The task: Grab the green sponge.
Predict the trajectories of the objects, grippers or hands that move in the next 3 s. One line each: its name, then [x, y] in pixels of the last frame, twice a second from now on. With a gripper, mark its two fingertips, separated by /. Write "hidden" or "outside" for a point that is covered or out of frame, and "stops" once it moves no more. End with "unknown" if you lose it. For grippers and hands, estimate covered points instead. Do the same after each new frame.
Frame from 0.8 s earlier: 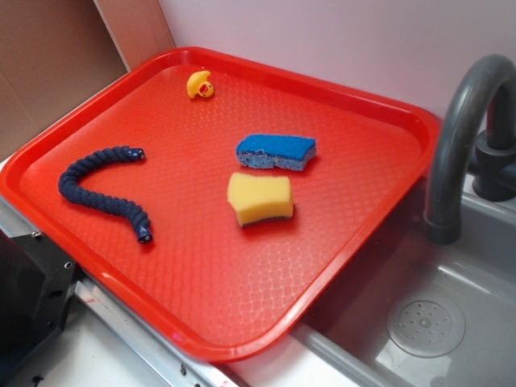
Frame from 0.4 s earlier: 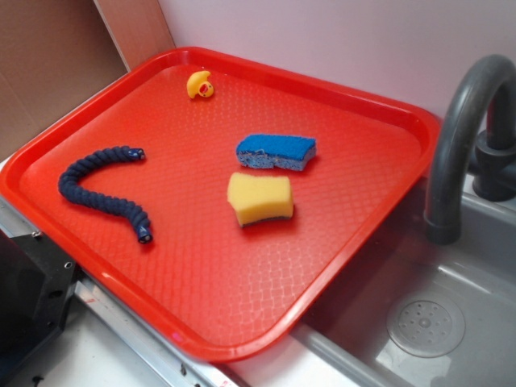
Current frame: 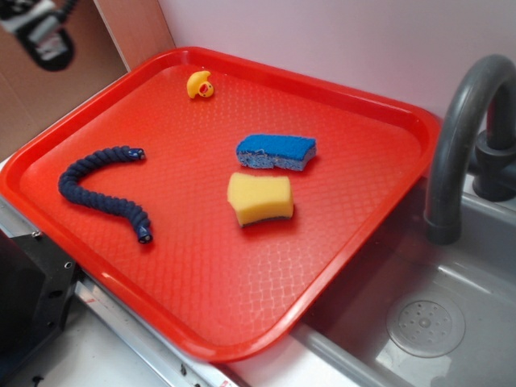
yellow sponge with green pad: [260, 199] [260, 199] [260, 199] [260, 199] [252, 190] [237, 167] [221, 144]
blue sponge: [276, 152] [276, 152] [276, 152] [278, 150] [280, 147] [282, 145] [284, 142]
robot's right gripper: [36, 29]/[65, 53] [167, 56]/[181, 94] [228, 104]/[240, 153] [252, 152]/[261, 201] [268, 183]/[268, 227] [277, 185]/[276, 219] [260, 172]/[262, 194]

